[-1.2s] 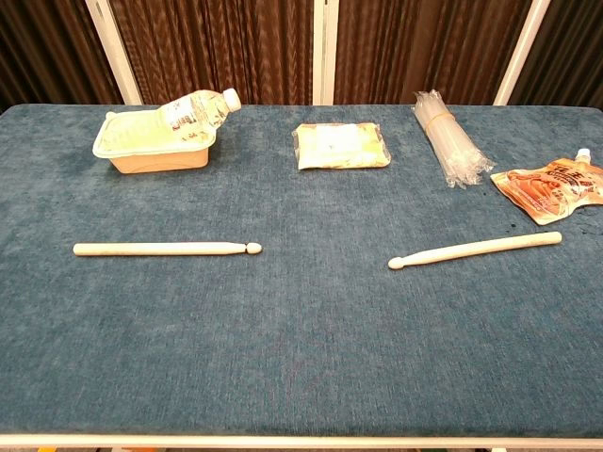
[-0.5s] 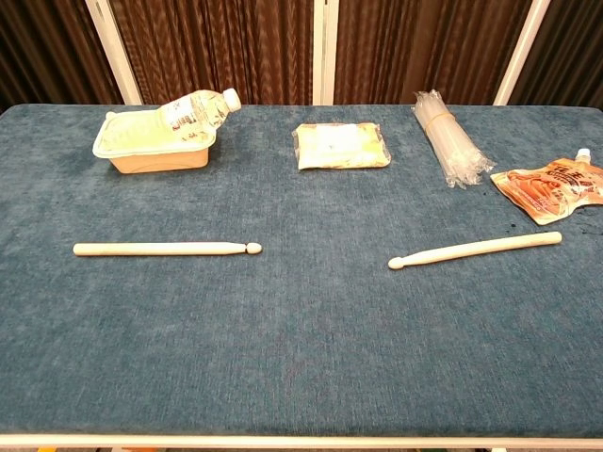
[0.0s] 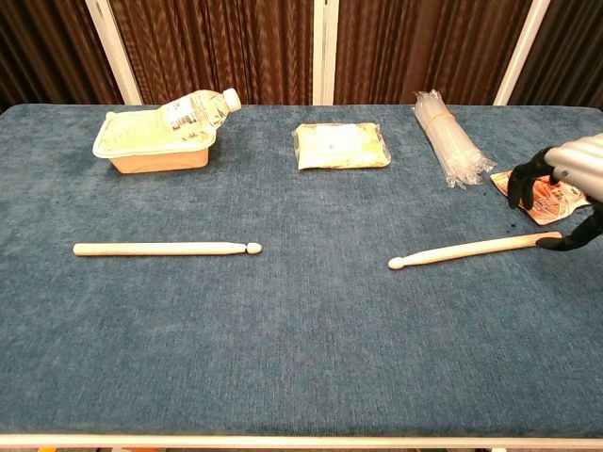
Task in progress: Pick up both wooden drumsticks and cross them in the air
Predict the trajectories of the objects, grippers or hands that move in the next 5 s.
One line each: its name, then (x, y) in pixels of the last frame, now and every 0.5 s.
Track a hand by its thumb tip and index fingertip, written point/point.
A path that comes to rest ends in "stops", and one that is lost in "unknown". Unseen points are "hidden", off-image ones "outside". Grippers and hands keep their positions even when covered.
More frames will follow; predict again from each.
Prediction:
wooden drumstick with dark neck ring: (168, 249) (168, 249) (168, 249) (168, 249) (168, 249) (168, 249) (169, 247) (173, 242) (206, 185) (271, 104) (303, 100)
plain wooden drumstick: (475, 249) (475, 248) (473, 246) (498, 177) (529, 111) (547, 97) (544, 114) (541, 129) (510, 161) (392, 143) (318, 125)
left robot hand: outside outside outside outside (72, 203)/(93, 175) (108, 255)/(123, 225) (110, 258)/(122, 234) (117, 255)/(122, 240) (148, 221)/(146, 206) (204, 165)/(200, 152) (230, 165)/(229, 149)
right robot hand: (538, 243)/(513, 206) (517, 249)/(505, 232) (511, 249)/(503, 236) (539, 191)/(532, 173) (560, 148)/(553, 126) outside (592, 137)/(586, 118) (590, 152)/(584, 133) (556, 195)/(553, 175) (436, 200)/(439, 180) (361, 193)/(367, 176)

